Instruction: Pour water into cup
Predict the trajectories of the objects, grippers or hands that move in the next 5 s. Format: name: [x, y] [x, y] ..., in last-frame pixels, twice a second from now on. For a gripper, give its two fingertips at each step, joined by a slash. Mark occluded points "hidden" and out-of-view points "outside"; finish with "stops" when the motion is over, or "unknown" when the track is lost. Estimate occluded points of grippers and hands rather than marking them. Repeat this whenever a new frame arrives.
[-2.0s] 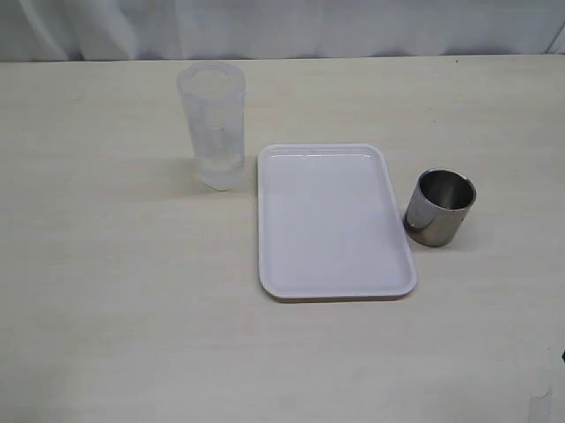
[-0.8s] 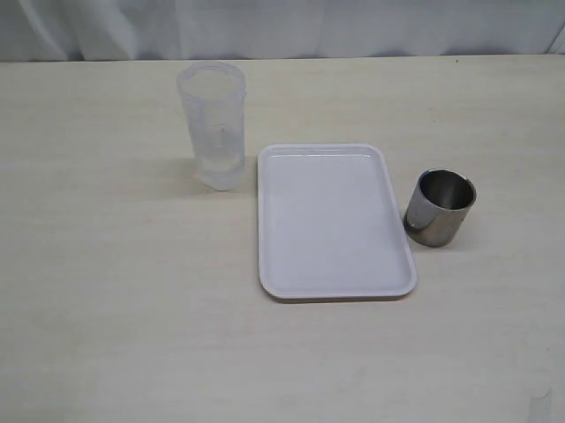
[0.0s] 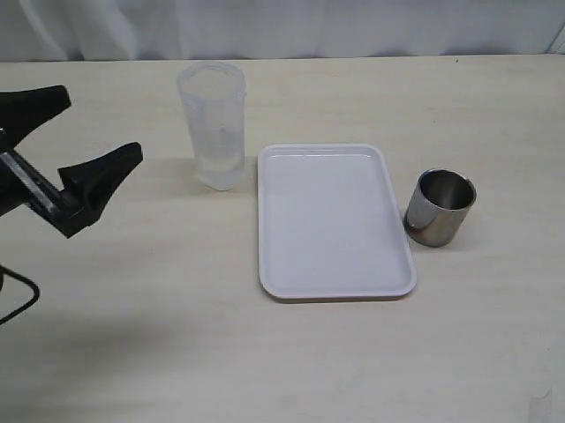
robot's left gripper: [71, 95]/[142, 151] [140, 116]/[184, 162] [192, 104]/[232, 146] [207, 95]/[249, 136] [218, 94]/[259, 135] [222, 99]/[253, 128] stops
robot's right gripper: outside outside outside outside outside outside [554, 161]/outside [464, 201]/[561, 174] [425, 207]/[505, 184] [409, 208]/[482, 186] [410, 220]/[476, 198]

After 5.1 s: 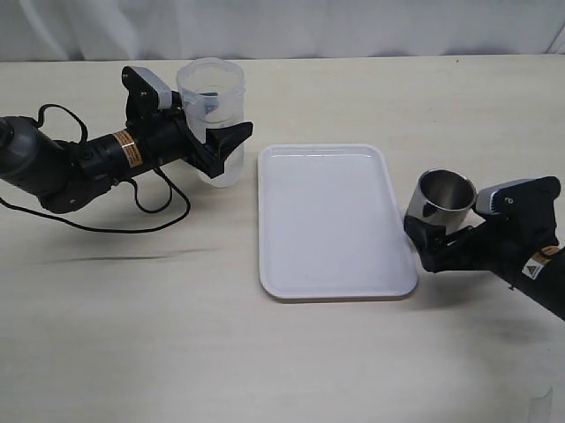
clear plastic container: [215, 126] [215, 126] [215, 126] [215, 126] [215, 126] [215, 126] [215, 126] [215, 127] [222, 125] [225, 120] [216, 116]
steel cup: [440, 208] [444, 206] [449, 204] [452, 202] [456, 201] [453, 196] [445, 184] [424, 159] [374, 173] [331, 175] [295, 183]
robot's left gripper: [222, 102]/[252, 129] [222, 102]/[252, 129] [222, 102]/[252, 129] [222, 102]/[252, 129] [222, 102]/[252, 129] [222, 102]/[252, 129] [221, 102]/[252, 129] [222, 101]/[252, 129] [233, 100]/[261, 129] [239, 95]/[265, 125] [233, 92]/[259, 122]
robot's right gripper: [407, 220]/[472, 197] [406, 208]/[469, 186] [418, 202]/[484, 184] [416, 195]/[482, 177] [419, 194]/[480, 177] [425, 192]/[471, 180] [415, 170]/[461, 153] [388, 154]/[428, 134] [343, 176]/[376, 146] [293, 187]/[322, 148] [274, 189]/[300, 150]

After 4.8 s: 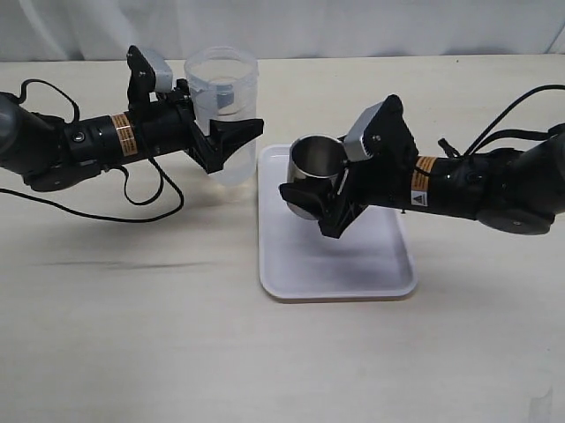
clear plastic container: [226, 118] [202, 112] [203, 117] [191, 120] [192, 114] [193, 117] [194, 120] [195, 124] stops
steel cup: [315, 178] [265, 189] [228, 214] [224, 217] [223, 217] [221, 217] [219, 218] [217, 221] [215, 219] stops
robot's left gripper: [239, 94]/[265, 125] [216, 88]/[243, 117] [223, 93]/[247, 129] [211, 101]/[226, 149] [214, 91]/[226, 145] [219, 101]/[225, 158] [219, 100]/[224, 159] [220, 99]/[224, 159] [221, 99]/[222, 159] [220, 93]/[221, 152] [219, 86]/[219, 143]
robot's right gripper: [281, 190]/[309, 151] [231, 208]/[255, 163] [198, 241]/[218, 193] [195, 247]/[211, 197] [195, 247]/[211, 197] [195, 247]/[210, 197] [192, 245]/[206, 195] [191, 253]/[203, 203] [188, 246]/[199, 196] stops

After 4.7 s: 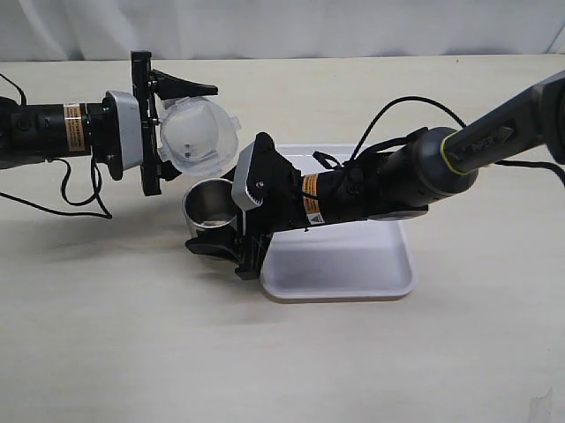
robot's left gripper: [220, 92]/[220, 150] [219, 86]/[218, 142] [218, 86]/[216, 140] [218, 89]/[213, 140] [218, 89]/[213, 140] [217, 87]/[213, 138] [217, 91]/[211, 141] [216, 93]/[209, 141] [226, 97]/[215, 143] [227, 96]/[215, 140] [229, 96]/[216, 138]
robot's right gripper: [188, 246]/[199, 196] [188, 246]/[199, 196] [188, 246]/[199, 196] [188, 246]/[199, 195] [190, 243]/[202, 193] [188, 236]/[202, 187] stops

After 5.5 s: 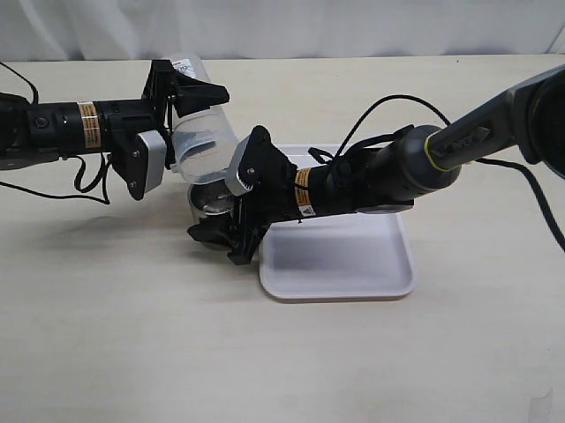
clear plastic container: [200, 121] [200, 121] [203, 120] [171, 66] [143, 33] [127, 60] [125, 76] stops
robot's left gripper: [229, 96]/[216, 138] [229, 96]/[216, 137] [228, 87]/[219, 134] [186, 40]/[209, 93] [139, 19]/[182, 39] [119, 48]/[161, 59] [121, 54]/[162, 67] [126, 56]/[167, 70] [118, 60]/[174, 80] [89, 89]/[147, 109] [75, 99]/[138, 121]

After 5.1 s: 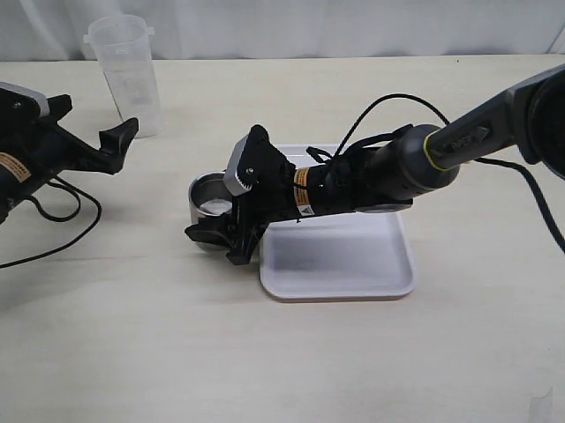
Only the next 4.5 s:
steel cup: [215, 210] [220, 205] [229, 194] [298, 165] [316, 180] stops
robot's right gripper: [188, 233]/[204, 187] [193, 223]/[209, 177] [203, 216]/[219, 169] [269, 182]/[291, 144] [289, 191]/[311, 155] [288, 191]/[310, 155] [286, 198]/[311, 156] [288, 188]/[315, 147] [288, 189]/[315, 148] [285, 194]/[318, 145]

